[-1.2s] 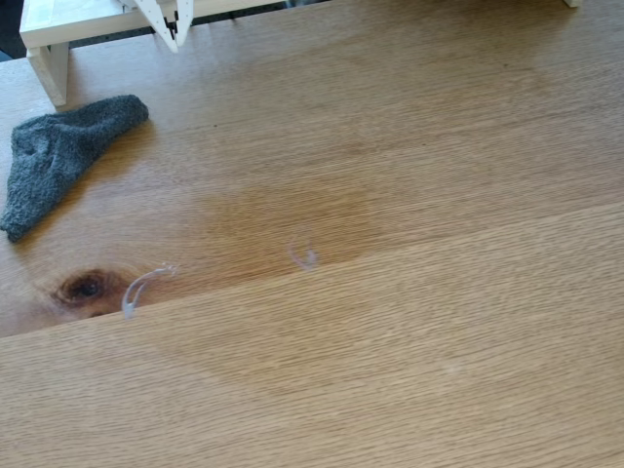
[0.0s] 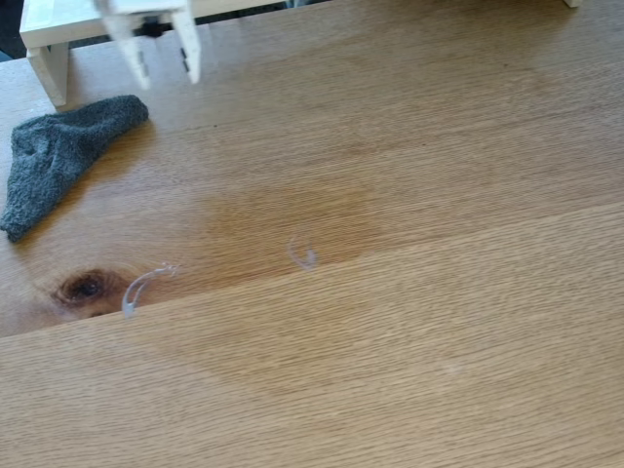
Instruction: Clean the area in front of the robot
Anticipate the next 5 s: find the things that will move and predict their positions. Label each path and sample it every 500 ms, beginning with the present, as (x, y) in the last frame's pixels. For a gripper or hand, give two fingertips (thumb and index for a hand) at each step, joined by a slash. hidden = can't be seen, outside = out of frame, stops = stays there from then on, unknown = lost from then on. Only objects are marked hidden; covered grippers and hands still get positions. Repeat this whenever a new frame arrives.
dark grey cloth: (60, 156) (60, 157) (59, 158) (77, 155) (124, 145) (172, 135) (384, 146) (318, 243) (232, 257) (269, 226) (192, 268)
white robot gripper: (145, 89)/(195, 83) (95, 119)/(140, 112) (44, 149)/(84, 141) (39, 153)/(74, 143) (102, 116)/(131, 107) (165, 79)/(188, 71) (353, 134)/(367, 111) (286, 249)/(304, 236) (188, 261)/(209, 253) (249, 201)/(267, 192) (140, 265)/(161, 259)
human hand: outside outside outside (427, 19)/(439, 9) outside outside outside (622, 109)/(622, 97) outside outside (501, 125)/(541, 90)

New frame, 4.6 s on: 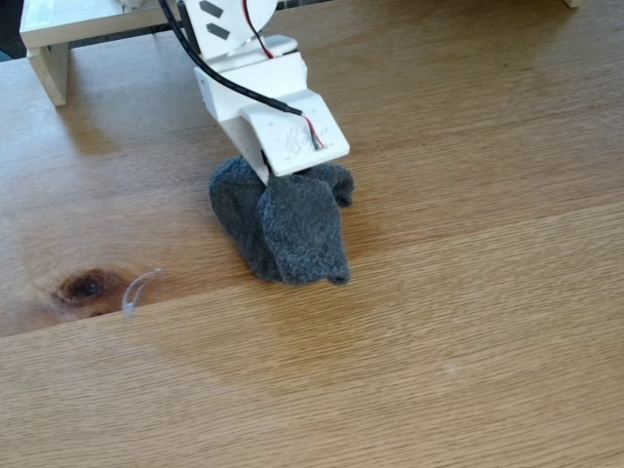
dark grey cloth: (283, 218) (170, 281) (76, 284) (91, 259) (107, 235) (87, 203) (44, 165) (27, 150) stops
white robot gripper: (269, 186)/(287, 177) (107, 285)/(130, 279) (14, 283)/(38, 276) (39, 246)/(62, 240) (64, 210)/(87, 204) (52, 170)/(75, 165) (15, 128)/(39, 124) (29, 105)/(67, 103) (122, 75)/(144, 71) (169, 60)/(175, 56) (166, 56)/(171, 51)
human hand: outside (501, 125)/(541, 90) (421, 62)/(449, 21) outside outside outside outside outside outside outside (606, 64)/(622, 66)

